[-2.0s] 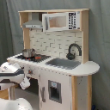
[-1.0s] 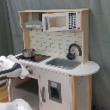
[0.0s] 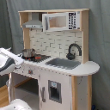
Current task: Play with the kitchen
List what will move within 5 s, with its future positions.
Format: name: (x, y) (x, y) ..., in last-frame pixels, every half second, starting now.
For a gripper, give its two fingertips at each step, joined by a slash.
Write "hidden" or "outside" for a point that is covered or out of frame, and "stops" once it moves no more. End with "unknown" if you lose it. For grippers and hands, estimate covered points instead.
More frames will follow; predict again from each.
gripper: (12, 49)/(21, 54) (7, 41)/(17, 45) (4, 35)/(14, 40) (5, 31)/(14, 37) (5, 28)/(15, 35) (6, 24)/(15, 33) (8, 21)/(16, 31) (11, 19)/(19, 30) (14, 18)/(21, 30) (19, 20)/(25, 32) (28, 22)/(31, 35)

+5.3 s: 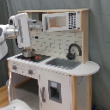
gripper: (36, 23)/(38, 37) (41, 26)/(41, 33) (41, 27)/(41, 27) (46, 24)/(46, 24) (50, 23)/(50, 23) (53, 22)/(53, 22) (54, 25)/(54, 25) (52, 24)/(52, 24) (50, 22)/(50, 22) (50, 23)/(50, 23) (49, 23)/(49, 23)

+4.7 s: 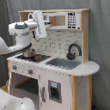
white toy microwave door: (61, 21) (62, 21) (63, 20) (64, 20) stops
gripper: (50, 24)/(50, 24) (49, 22)/(49, 22) (49, 21)/(49, 21) (46, 20)/(46, 20) (41, 13)/(45, 23) (37, 13)/(40, 23) (27, 14)/(30, 24) (16, 17)/(20, 27) (7, 21)/(13, 31) (1, 27)/(7, 36) outside/(2, 40)

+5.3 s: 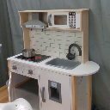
white toy oven door: (10, 93) (10, 93) (10, 93) (10, 93) (10, 93) (10, 93) (10, 93) (10, 93) (11, 93) (17, 94) (21, 94)
gripper: outside outside outside outside outside outside outside/(2, 84) (0, 78)/(5, 87) (6, 81)/(10, 90) (16, 83)/(19, 93) (23, 82)/(25, 92)

